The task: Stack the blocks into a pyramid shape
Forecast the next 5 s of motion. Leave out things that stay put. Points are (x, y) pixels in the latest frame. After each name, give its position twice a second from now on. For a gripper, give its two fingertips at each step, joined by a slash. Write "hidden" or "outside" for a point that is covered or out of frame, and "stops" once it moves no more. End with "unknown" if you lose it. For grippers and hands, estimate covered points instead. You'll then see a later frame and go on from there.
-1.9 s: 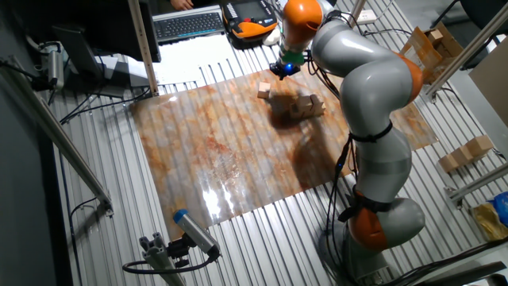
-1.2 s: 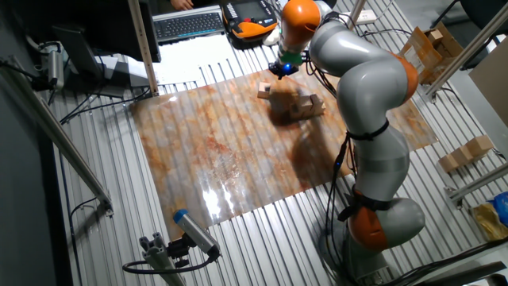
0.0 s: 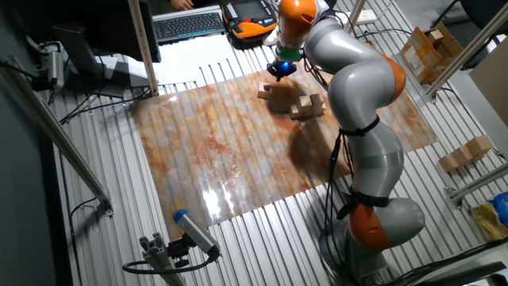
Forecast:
gripper: (277, 79)/(277, 79) (276, 80)/(276, 80) (275, 81)/(275, 81) (276, 81)/(276, 81) (275, 81)/(275, 81) (274, 82)/(274, 82) (269, 83)/(269, 83) (266, 83)/(266, 83) (264, 83)/(265, 83) (260, 84)/(268, 84) (258, 84)/(269, 85)

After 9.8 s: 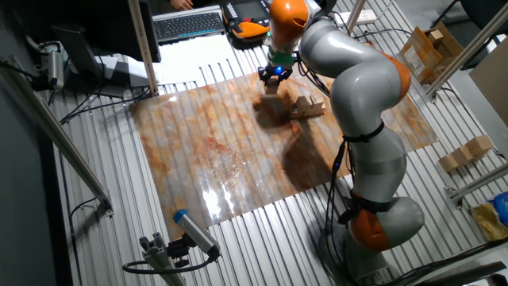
wooden cube block: (271, 87) (274, 90) (280, 89) (285, 87) (291, 88) (295, 90) (298, 90) (299, 88) stops
gripper: (265, 83)/(276, 83) (267, 88)/(278, 87) (274, 86)/(285, 85) (280, 84)/(290, 83) (285, 85)/(295, 84) (289, 87)/(299, 86) (291, 88)/(302, 86) (293, 84)/(304, 82) stops

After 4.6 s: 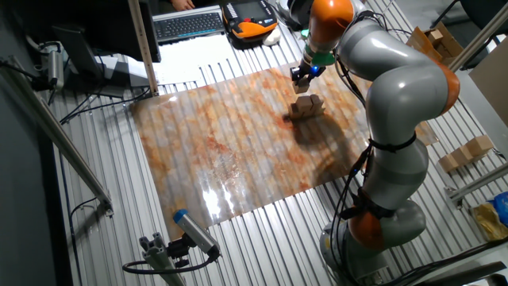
wooden cube block: (301, 86) (301, 86) (301, 87) (303, 89) (305, 91) (307, 93) (309, 94) (310, 95) stops
gripper: (295, 83)/(306, 81) (295, 83)/(306, 81) (296, 83)/(306, 82) (297, 86)/(308, 84) (301, 88)/(311, 86) (302, 90)/(312, 88) (304, 91)/(314, 89) stops

